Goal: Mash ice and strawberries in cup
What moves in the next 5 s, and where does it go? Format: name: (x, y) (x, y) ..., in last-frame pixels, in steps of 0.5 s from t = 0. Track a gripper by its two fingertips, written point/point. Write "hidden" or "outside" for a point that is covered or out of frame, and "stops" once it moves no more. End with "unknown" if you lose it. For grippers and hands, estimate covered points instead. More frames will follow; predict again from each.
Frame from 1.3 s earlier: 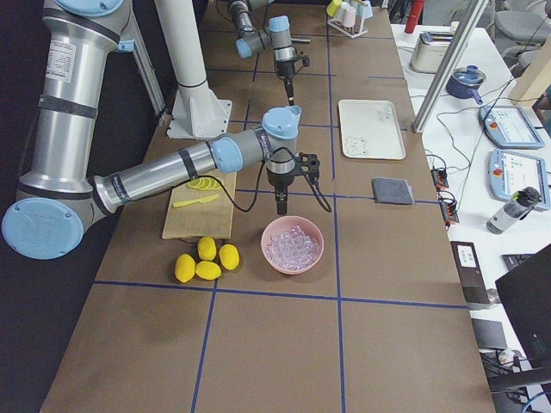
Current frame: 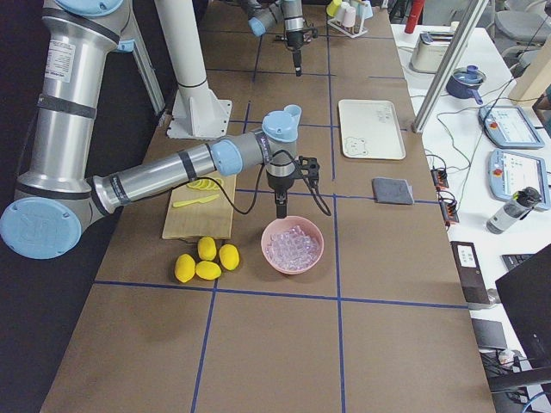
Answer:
robot's left gripper: (299, 75)/(298, 77) (306, 52)/(304, 56) (308, 33)/(304, 39) (309, 28)/(307, 35) (308, 30)/(307, 37) (307, 33)/(306, 40) (305, 37)/(304, 43) (304, 39)/(303, 45) stops
robot's right gripper: (281, 193)/(282, 217) (281, 206)/(285, 230) (279, 222)/(284, 248) stops

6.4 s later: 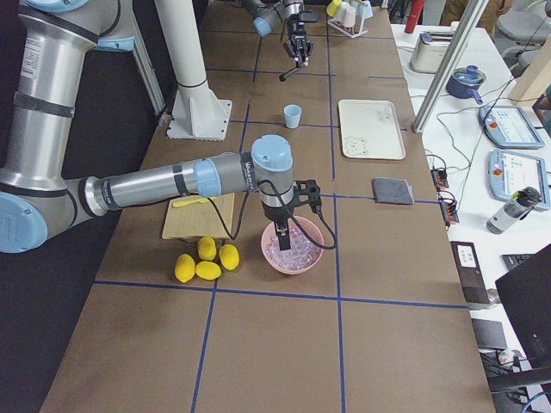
metal muddler with black tip: (291, 71) (294, 78) (298, 84) (299, 90) (296, 94) (294, 98) (294, 94) (294, 88) (295, 80) (301, 67) (308, 54)
robot's left gripper: (305, 73)/(299, 73) (306, 76)/(301, 78) (306, 74)/(300, 76) (303, 78)/(298, 80) (302, 84)/(297, 86) (299, 88)/(294, 90) (299, 88)/(293, 91) (298, 77)/(292, 79) (300, 66)/(294, 68) (309, 55)/(304, 58) (319, 45)/(315, 48)

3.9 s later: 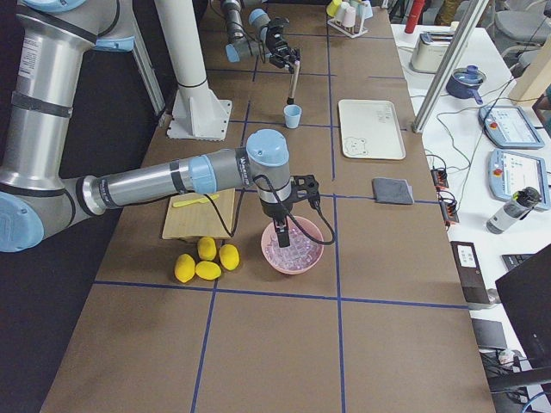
metal muddler with black tip: (294, 83) (300, 70) (307, 56) (305, 48) (300, 41) (296, 35) stops
robot's left gripper: (300, 69)/(294, 71) (307, 55)/(302, 58) (317, 48)/(313, 51) (318, 32)/(315, 35) (307, 31)/(305, 34) (304, 34)/(304, 37) (305, 36)/(304, 40) stops

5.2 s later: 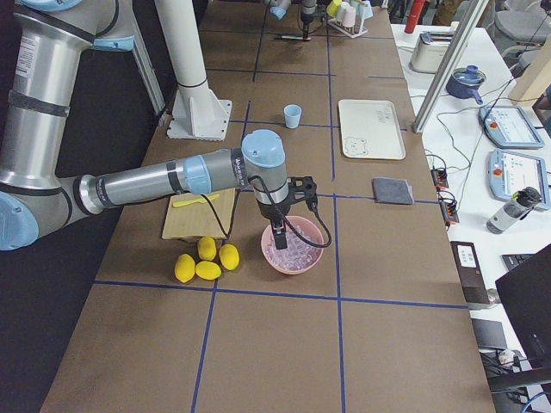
robot's left gripper: (304, 32)/(303, 43) (305, 24)/(304, 34) (306, 2)/(304, 9) outside outside stops
robot's right gripper: (279, 220)/(283, 247) (275, 225)/(279, 252) (263, 248)/(270, 276) (259, 258)/(265, 287) (259, 260)/(264, 289) (259, 258)/(264, 287) (260, 252)/(263, 282) stops

